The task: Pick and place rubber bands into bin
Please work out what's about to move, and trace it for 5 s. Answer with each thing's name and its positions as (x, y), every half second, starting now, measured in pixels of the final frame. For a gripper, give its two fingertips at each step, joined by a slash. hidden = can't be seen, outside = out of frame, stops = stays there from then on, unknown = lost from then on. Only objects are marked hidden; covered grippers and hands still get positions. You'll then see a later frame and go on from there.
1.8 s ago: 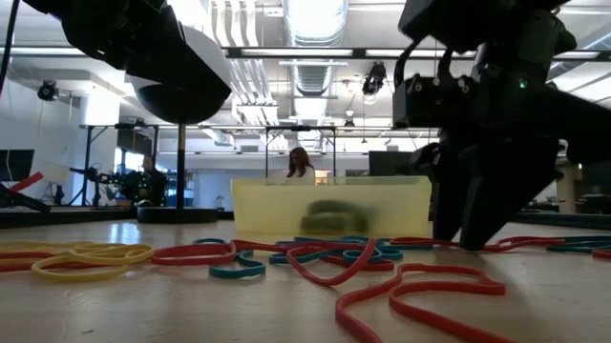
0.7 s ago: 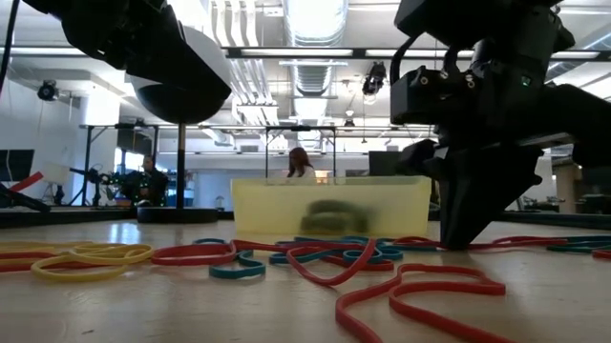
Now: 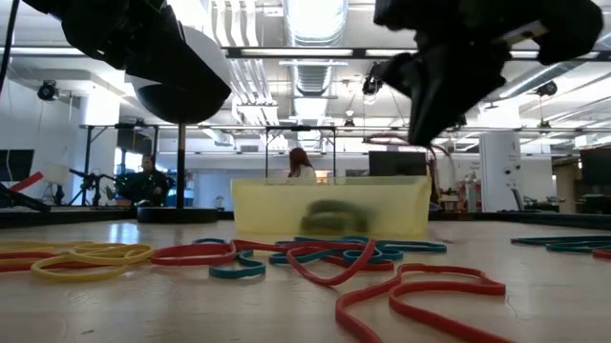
red rubber band: (415, 176) (374, 110) (352, 142) (336, 209) stops
robot's left gripper: (226, 92)/(227, 93) (226, 92)/(227, 93) (226, 92)/(227, 93) (226, 92)/(227, 93) (166, 145)/(158, 144) (72, 186)/(62, 184) (49, 225)/(40, 227) (52, 243)/(45, 247) (49, 236)/(41, 238) (32, 255)/(12, 258) (4, 298)/(2, 299)
robot's right gripper: (416, 147)/(416, 147) (359, 77)/(359, 77) (349, 105)/(349, 105) (350, 135)/(349, 134) (377, 129)/(365, 135) (462, 127)/(434, 134) outside/(498, 17) outside outside outside outside

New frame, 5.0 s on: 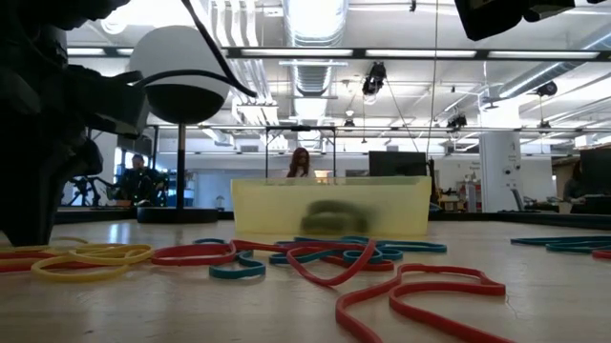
yellow rubber band: (38, 245) (68, 223) (141, 184) (270, 65) (300, 122) (312, 161) (324, 200) (327, 208) stops
robot's left gripper: (4, 298)/(2, 299) (82, 224)/(82, 224) (183, 126)/(183, 126) (278, 23)/(278, 23) (293, 68)/(293, 68) (319, 109)/(319, 109) (324, 118)/(329, 117) (267, 89)/(267, 84) (180, 86)/(167, 74) (72, 205)/(45, 203) (83, 236)/(58, 238)
robot's right gripper: outside outside outside/(532, 0) outside/(521, 7) (523, 22)/(506, 28) (525, 30)/(508, 36) (529, 43)/(512, 48) (522, 68)/(507, 71) (486, 57)/(474, 58) (435, 27)/(427, 29) (436, 59)/(427, 60)

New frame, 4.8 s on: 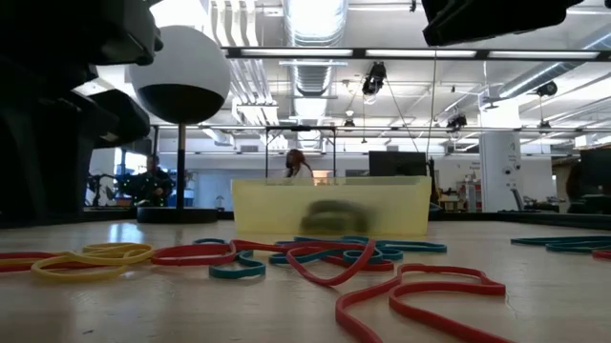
yellow rubber band: (76, 254) (77, 253) (79, 252) (85, 252) (94, 235) (103, 216) (177, 103) (251, 46) (297, 108) (302, 144) (304, 147)
robot's left gripper: (69, 220)/(42, 220) (93, 243)/(70, 246) (86, 259)/(62, 264) (84, 244)/(82, 244) (84, 234)/(84, 234) (133, 188)/(133, 188) (222, 30)/(222, 30) (275, 0)/(275, 0) (298, 78)/(298, 78) (299, 97)/(299, 97) (296, 96)/(303, 99)
robot's right gripper: (435, 40)/(427, 42) (436, 59)/(427, 60) (435, 58)/(427, 59) (435, 58)/(427, 60) (436, 59)/(427, 60) (436, 59)/(427, 60) (437, 60)/(428, 62) (437, 60)/(428, 61) (437, 61)/(428, 62) (439, 65)/(430, 66) (439, 66)/(430, 67)

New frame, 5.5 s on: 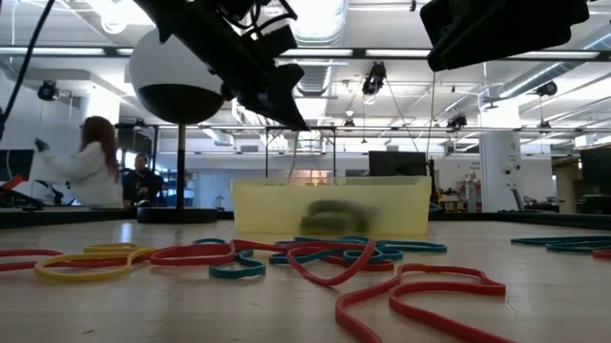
yellow rubber band: (305, 173) (318, 203) (322, 210) stops
teal rubber band: (567, 244) (567, 244) (567, 244) (567, 244) (567, 244) (568, 244) (571, 243) (573, 242) (571, 240) (560, 234) (522, 212)
robot's left gripper: (291, 122)/(298, 123) (296, 119)/(302, 120) (269, 60)/(268, 55) (199, 48)/(195, 41) (200, 48)/(197, 43) stops
robot's right gripper: (440, 66)/(431, 68) (441, 70)/(433, 71) (476, 154)/(468, 155) (503, 183)/(490, 186) (513, 206)/(505, 208) (547, 252)/(534, 250) (581, 261)/(565, 259) (587, 263)/(578, 262) (571, 251)/(571, 251) (537, 227)/(537, 227) (496, 186)/(496, 186)

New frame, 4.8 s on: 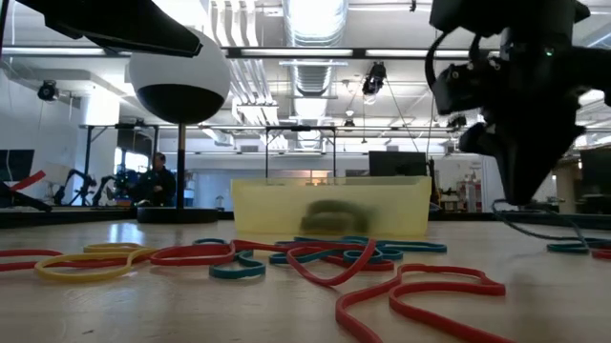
teal rubber band: (552, 229) (478, 188) (406, 133) (370, 128) (356, 164) (342, 201) (339, 208) stops
robot's left gripper: (200, 51)/(197, 46) (200, 51)/(197, 46) (200, 51)/(197, 47) (200, 52)/(197, 47) (199, 53)/(196, 49) (196, 64)/(192, 61) (196, 65)/(192, 62) (195, 67)/(191, 64) (196, 68)/(193, 65) (198, 65)/(196, 61) (201, 65)/(198, 61)
robot's right gripper: (517, 208)/(517, 208) (459, 140)/(459, 140) (384, 54)/(384, 54) (355, 67)/(355, 67) (362, 113)/(362, 113) (363, 135)/(363, 135) (366, 135)/(364, 135) (450, 120)/(435, 131) (561, 139)/(531, 153) outside/(590, 207) outside/(598, 219)

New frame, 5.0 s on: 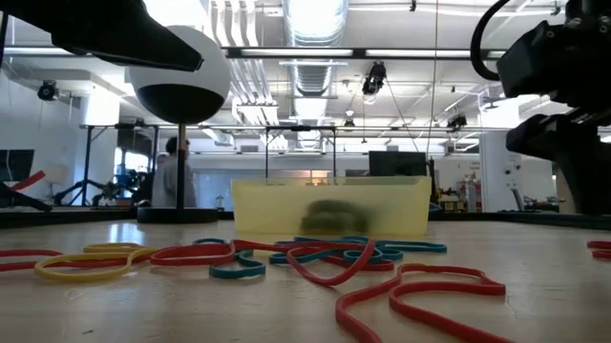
red rubber band: (602, 252) (602, 252) (602, 252) (602, 251) (602, 249) (599, 248) (598, 248) (600, 247) (597, 251) (597, 248) (571, 228)
robot's right gripper: outside/(598, 219) outside outside/(594, 267) outside/(577, 270) (582, 273)/(542, 255) (538, 246)/(519, 227) (560, 210)/(527, 200) outside/(602, 251) outside outside (500, 192)/(500, 192)

